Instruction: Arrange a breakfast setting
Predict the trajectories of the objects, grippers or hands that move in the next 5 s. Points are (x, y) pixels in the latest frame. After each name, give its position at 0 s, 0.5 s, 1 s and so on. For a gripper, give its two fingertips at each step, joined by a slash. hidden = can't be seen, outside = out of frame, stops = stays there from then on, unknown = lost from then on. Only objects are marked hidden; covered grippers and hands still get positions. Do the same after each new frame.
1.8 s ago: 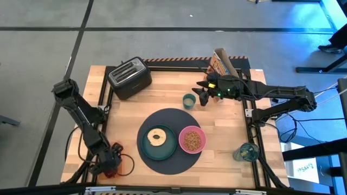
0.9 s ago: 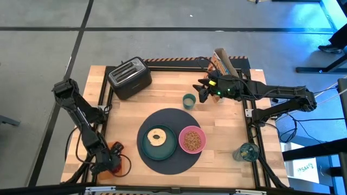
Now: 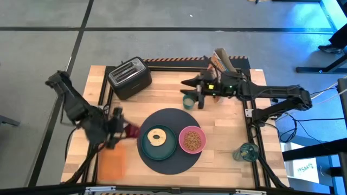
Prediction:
red apple: (132, 131) (159, 110) (162, 108) (161, 108) (162, 113) (161, 130) (161, 148) stops
robot's left gripper: (133, 126)/(130, 137) (158, 105)/(159, 118) (162, 103)/(162, 115) (162, 102)/(162, 115) (154, 104)/(155, 119) (144, 104)/(147, 118) (140, 98)/(148, 110) (142, 102)/(150, 114) (142, 103)/(149, 114) (149, 88)/(157, 101) (162, 87)/(165, 98)
robot's right gripper: (181, 91)/(182, 83) (164, 105)/(164, 96) (163, 108)/(162, 102) (162, 108)/(162, 107) (163, 110)/(163, 110) (157, 128)/(157, 128) (159, 151)/(159, 151) (158, 151)/(158, 150) (158, 145)/(157, 138) (190, 118)/(192, 114) (233, 140)/(237, 137)

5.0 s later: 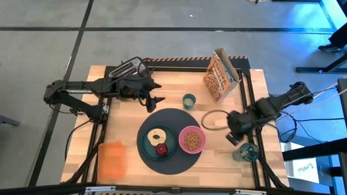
spoon with wooden handle: (242, 154) (242, 154) (242, 154) (243, 156) (242, 156) (239, 153) (228, 144) (195, 133) (181, 125) (176, 123) (175, 119)
translucent teal tumbler: (246, 153) (246, 153) (246, 153) (245, 156) (238, 161) (230, 166) stops
robot's left gripper: (162, 87)/(165, 98) (165, 81)/(169, 91) (167, 77)/(171, 88) (166, 75)/(171, 85) (169, 74)/(173, 83) (170, 77)/(173, 85) (177, 93)/(177, 97) (183, 117)/(182, 119) (182, 120)/(182, 122) (181, 118)/(181, 120) (181, 118)/(181, 118)
robot's right gripper: (233, 140)/(237, 137) (253, 149)/(258, 145) (255, 148)/(259, 144) (256, 147)/(256, 147) (257, 148)/(257, 148) (257, 143)/(257, 143) (243, 134)/(243, 134) (205, 121)/(205, 121) (193, 115)/(193, 115) (190, 113)/(190, 113) (189, 112)/(189, 112)

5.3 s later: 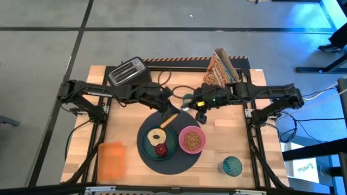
red apple: (162, 150) (162, 150) (162, 150) (163, 151) (169, 153) stops
spoon with wooden handle: (175, 116) (147, 117) (140, 127) (144, 130) (149, 135) (147, 137) stops
dark green plate: (159, 142) (159, 142) (159, 142) (160, 143) (165, 146) stops
robot's left gripper: (180, 112)/(180, 112) (148, 114)/(148, 114) (141, 122)/(141, 122) (147, 127)/(147, 127) (152, 131)/(152, 131) (148, 134)/(148, 134) (147, 135)/(148, 135) (149, 132)/(151, 133) (167, 91)/(168, 94) (189, 87)/(190, 92) (188, 94)/(189, 99)
robot's right gripper: (189, 107)/(189, 104) (193, 98)/(197, 92) (193, 97)/(197, 92) (194, 96)/(197, 91) (194, 97)/(197, 91) (194, 98)/(198, 92) (194, 98)/(198, 92) (198, 101)/(201, 95) (203, 99)/(207, 95) (208, 97)/(213, 94) (210, 98)/(215, 95)

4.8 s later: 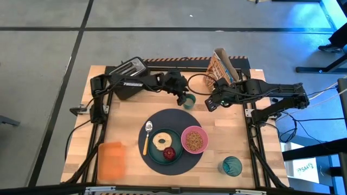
small teal cup of milk: (189, 101) (187, 102) (184, 102) (176, 114) (173, 118) stops
robot's left gripper: (189, 91)/(191, 96) (187, 93)/(188, 96) (185, 95)/(185, 95) (176, 108)/(176, 108) (177, 110)/(177, 111) (175, 108)/(175, 112) (176, 90)/(176, 95) (155, 105)/(154, 107) (143, 109)/(143, 109) (139, 110)/(139, 110) (140, 112)/(140, 113)
robot's right gripper: (209, 98)/(215, 95) (210, 99)/(215, 95) (210, 99)/(215, 95) (210, 97)/(215, 94) (210, 97)/(215, 93) (208, 96)/(213, 92) (208, 92)/(209, 90) (206, 113)/(206, 112) (214, 111)/(214, 111) (219, 112)/(219, 112) (218, 114)/(218, 114)

